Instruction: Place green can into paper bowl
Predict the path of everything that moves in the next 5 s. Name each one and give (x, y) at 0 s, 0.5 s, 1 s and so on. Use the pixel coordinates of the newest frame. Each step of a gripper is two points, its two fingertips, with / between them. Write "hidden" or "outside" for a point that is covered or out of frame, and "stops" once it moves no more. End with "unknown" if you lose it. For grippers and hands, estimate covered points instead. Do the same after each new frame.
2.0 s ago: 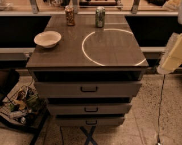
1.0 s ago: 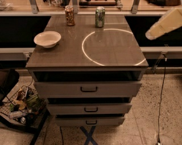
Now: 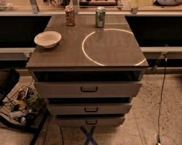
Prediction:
robot gripper: (127, 5)/(130, 2) (122, 4)/(124, 2) (107, 5)/(110, 3) (98, 8)/(101, 5) (94, 11)/(97, 8) (92, 15)/(96, 10) (91, 18)/(95, 12) (92, 18)/(96, 12) (92, 18)/(97, 12) (92, 18)/(97, 12) (89, 19)/(96, 12)

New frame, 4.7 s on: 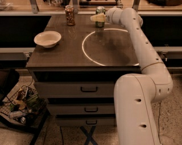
green can: (100, 17) (100, 17) (99, 17) (97, 17) (95, 18) (94, 17) (92, 17) (92, 12) hidden hidden (98, 0)
robot gripper: (91, 18)/(96, 12) (89, 19)/(95, 12) (88, 19)/(94, 13) (89, 18)/(93, 14) (90, 18)/(92, 14) (89, 17)/(91, 14) (87, 17)/(90, 13) (86, 12)/(89, 9) outside outside (93, 0)/(96, 0)

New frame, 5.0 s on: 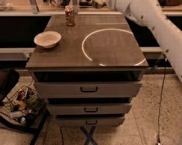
green can: (98, 0) (79, 16) (67, 24) (59, 24) (53, 25) (52, 26) (50, 28) (49, 30) (48, 33) (47, 34) (47, 34)
robot gripper: (93, 0)/(96, 0) (72, 17)/(76, 10) (60, 26)/(64, 18) (53, 26)/(57, 18) (47, 26)/(51, 19) (46, 27)/(50, 20) (44, 29)/(48, 22) (43, 32)/(47, 25) (42, 34)/(46, 28) (41, 35)/(45, 28) (41, 37)/(45, 27)

